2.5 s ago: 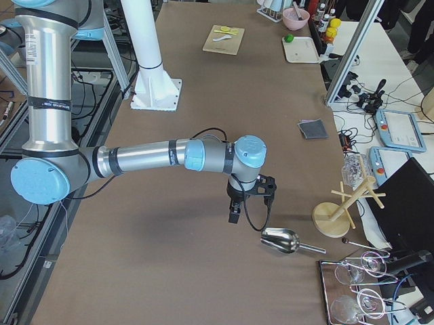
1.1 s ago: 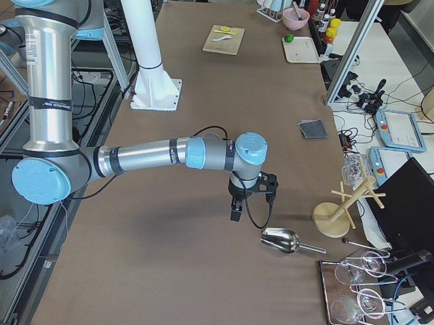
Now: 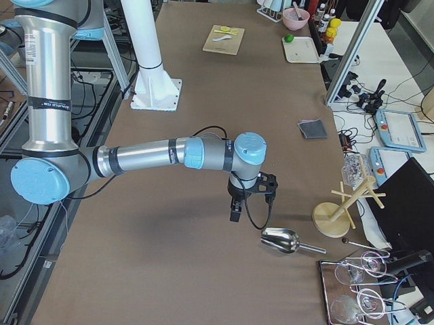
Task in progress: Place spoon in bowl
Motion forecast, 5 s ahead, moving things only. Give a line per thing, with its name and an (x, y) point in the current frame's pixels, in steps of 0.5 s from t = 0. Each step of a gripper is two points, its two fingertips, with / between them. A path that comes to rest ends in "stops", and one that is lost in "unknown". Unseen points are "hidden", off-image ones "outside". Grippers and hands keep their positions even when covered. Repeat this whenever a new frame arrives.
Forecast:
robot's left gripper: outside outside outside outside outside outside/(259, 3) outside/(260, 3) outside/(260, 3) outside/(260, 4) (263, 0)/(260, 5) (264, 3)/(261, 8)
robot's right gripper: (237, 196)/(234, 218) (238, 195)/(234, 218) (243, 191)/(241, 213) (252, 183)/(253, 205) (256, 180)/(258, 202) (260, 168)/(265, 189) (254, 155)/(260, 173) (251, 148)/(256, 165) (247, 154)/(252, 170) (247, 158)/(250, 166) (250, 151)/(251, 152)

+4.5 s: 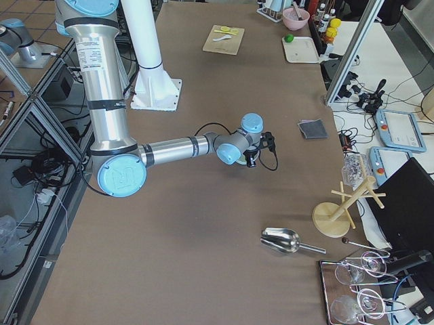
light green bowl: (243, 154) hidden hidden (249, 90) (247, 91) (243, 92) stops
robot's left gripper: (263, 0)/(260, 5) (264, 3)/(261, 8) (265, 4)/(262, 8) (265, 7)/(262, 11) (265, 8)/(262, 13) (265, 12)/(262, 17) (261, 22)/(259, 26) (246, 21)/(245, 26) (235, 17)/(236, 22) (228, 24)/(231, 30) (223, 30)/(226, 36)
robot's right gripper: (247, 158)/(249, 166) (251, 149)/(251, 150) (258, 118)/(258, 119) (253, 99)/(253, 99) (245, 98)/(245, 98) (244, 98)/(244, 99) (256, 91)/(256, 101) (272, 99)/(275, 114) (279, 110)/(282, 125) (278, 114)/(280, 130) (279, 117)/(280, 133)

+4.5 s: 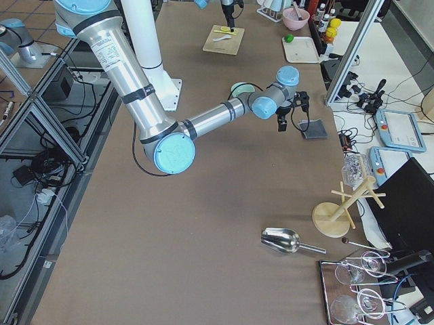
robot's left gripper: (227, 24)/(230, 30) (223, 30)/(226, 36) (217, 32)/(221, 39) (215, 31)/(218, 37) (214, 33)/(216, 39) stops
robot's right gripper: (278, 114)/(280, 130) (279, 117)/(280, 133) (279, 121)/(280, 137) (276, 121)/(276, 137) (275, 121)/(275, 137) stops

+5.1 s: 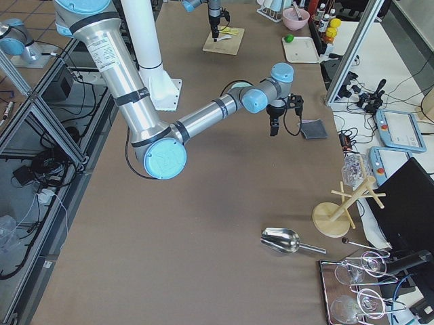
white spoon: (223, 38) (223, 38) (224, 38) (230, 37) (237, 35) (242, 40) (242, 57) (240, 69) (234, 76) (234, 79) (235, 83)
robot's left gripper: (212, 36)/(214, 39) (212, 36)/(213, 39) (212, 37)/(213, 39) (213, 37)/(214, 38) (222, 32)/(223, 33) (238, 44)/(239, 44) (234, 62)/(234, 62) (224, 68)/(224, 69) (221, 74)/(220, 75) (222, 79)/(222, 79) (223, 80)/(223, 81)
robot's right gripper: (272, 119)/(272, 135) (271, 120)/(272, 135) (270, 119)/(271, 134) (268, 115)/(268, 130) (263, 114)/(263, 129) (260, 117)/(260, 133) (259, 119)/(259, 134) stops

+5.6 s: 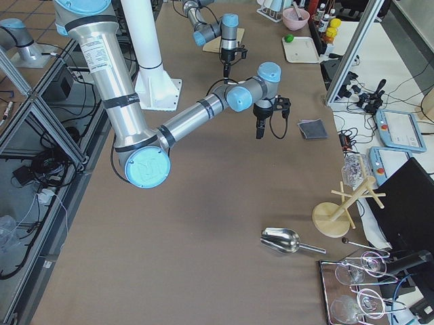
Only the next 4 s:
robot's left gripper: (226, 81)/(225, 82) (228, 78)/(227, 82) (244, 67)/(241, 73) (266, 38)/(261, 46) (272, 7)/(268, 14) outside outside outside outside
robot's right gripper: (259, 123)/(259, 138) (259, 124)/(259, 139) (260, 131)/(259, 146) (255, 155)/(256, 173) (245, 179)/(246, 199) (235, 195)/(236, 218) (230, 199)/(230, 222) (228, 202)/(227, 225) (228, 203)/(227, 226)

